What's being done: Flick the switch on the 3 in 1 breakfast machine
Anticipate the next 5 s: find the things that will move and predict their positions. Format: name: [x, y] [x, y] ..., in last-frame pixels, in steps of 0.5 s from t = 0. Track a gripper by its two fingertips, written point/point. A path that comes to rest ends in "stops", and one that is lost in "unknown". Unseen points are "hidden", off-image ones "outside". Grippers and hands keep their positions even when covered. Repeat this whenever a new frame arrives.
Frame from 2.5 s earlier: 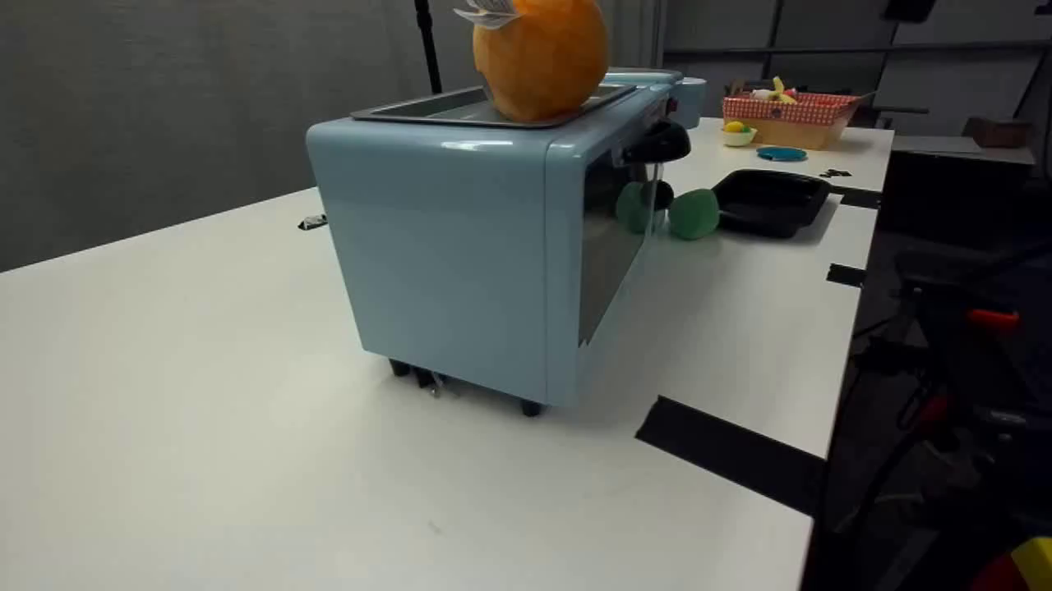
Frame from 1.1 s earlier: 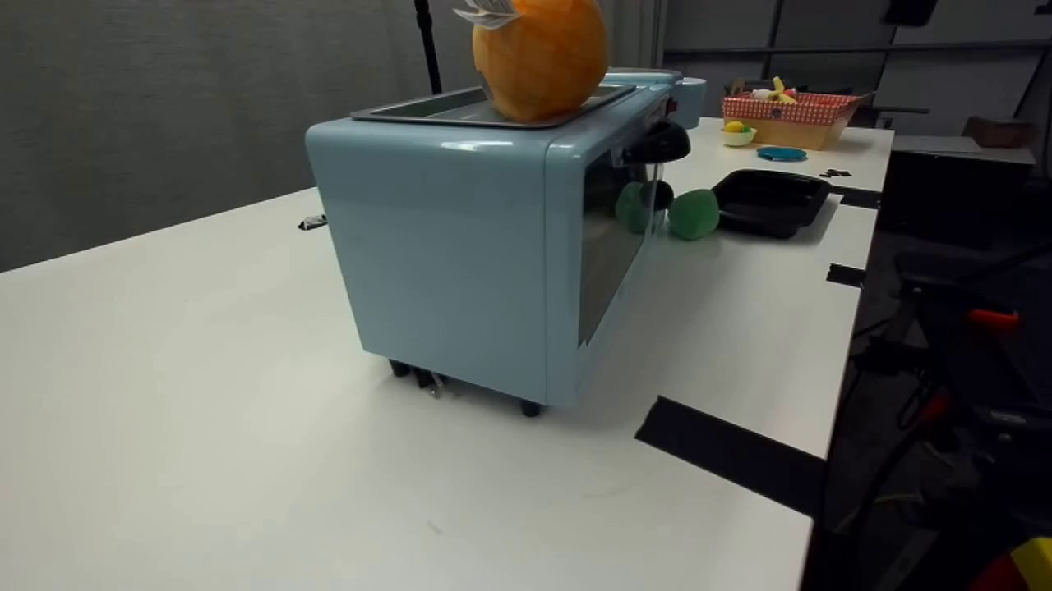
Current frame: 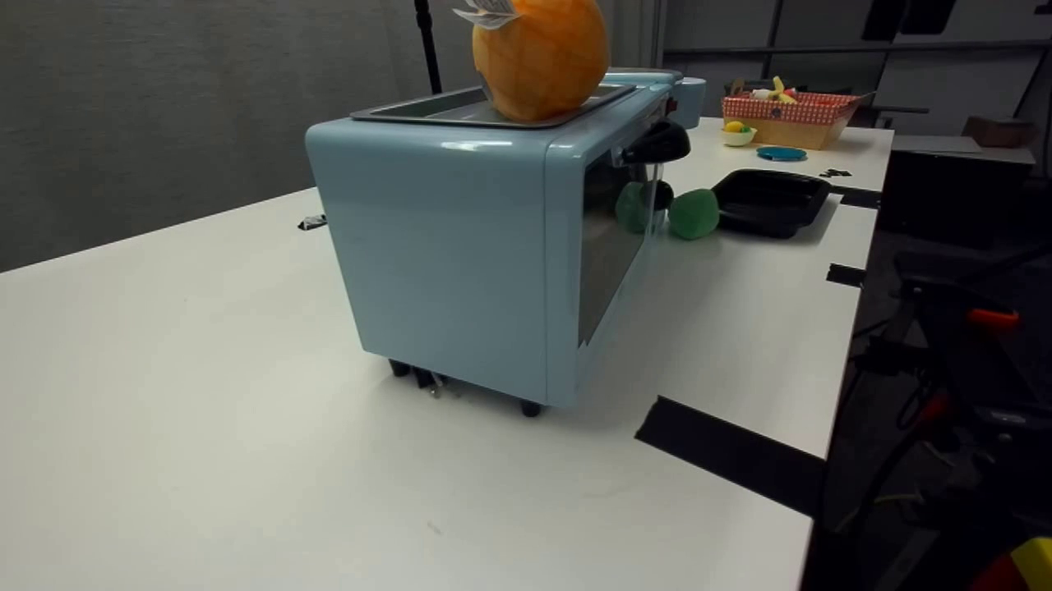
gripper: [878, 38]/[919, 34] [835, 49]/[856, 53] [797, 85]/[806, 95] [796, 85]/[805, 96] [787, 89]/[794, 98] [757, 101]/[756, 109] [716, 118]/[714, 123] [694, 118]/[694, 118] [692, 119]/[691, 119] [693, 117]/[693, 117] [684, 113]/[684, 113]

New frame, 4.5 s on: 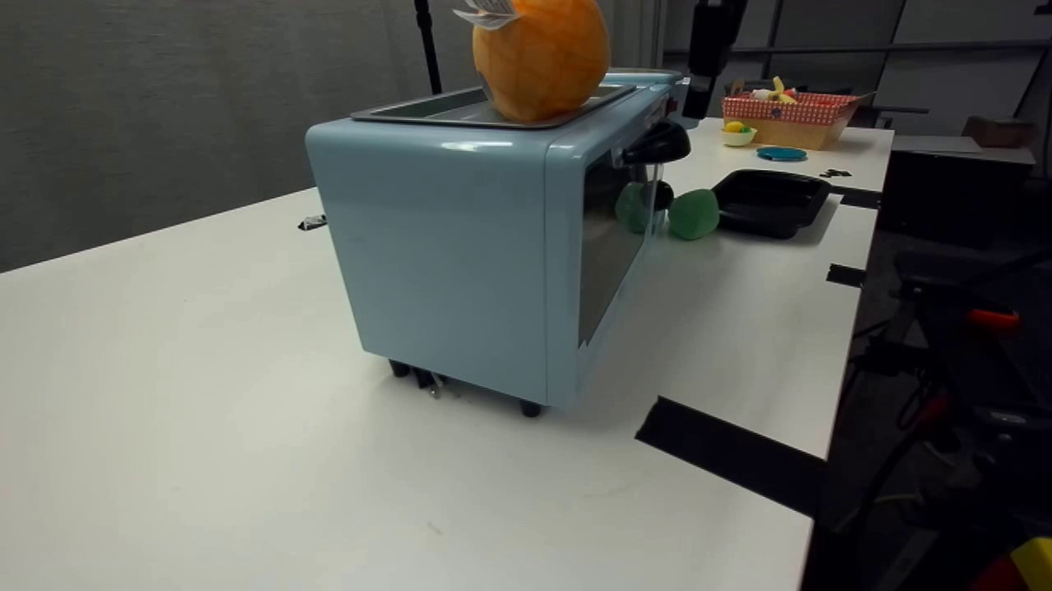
light blue breakfast machine: [498, 233] [498, 233] [496, 233] [492, 233] [487, 231] [482, 228] stops
gripper: [693, 117]/[693, 117] [685, 113]/[685, 113] [681, 116]/[681, 116] [674, 116]/[674, 116] [663, 114]/[663, 114] [654, 112]/[654, 112] [641, 103]/[641, 103] [637, 103]/[636, 103] [645, 89]/[644, 89] [683, 48]/[683, 48] outside

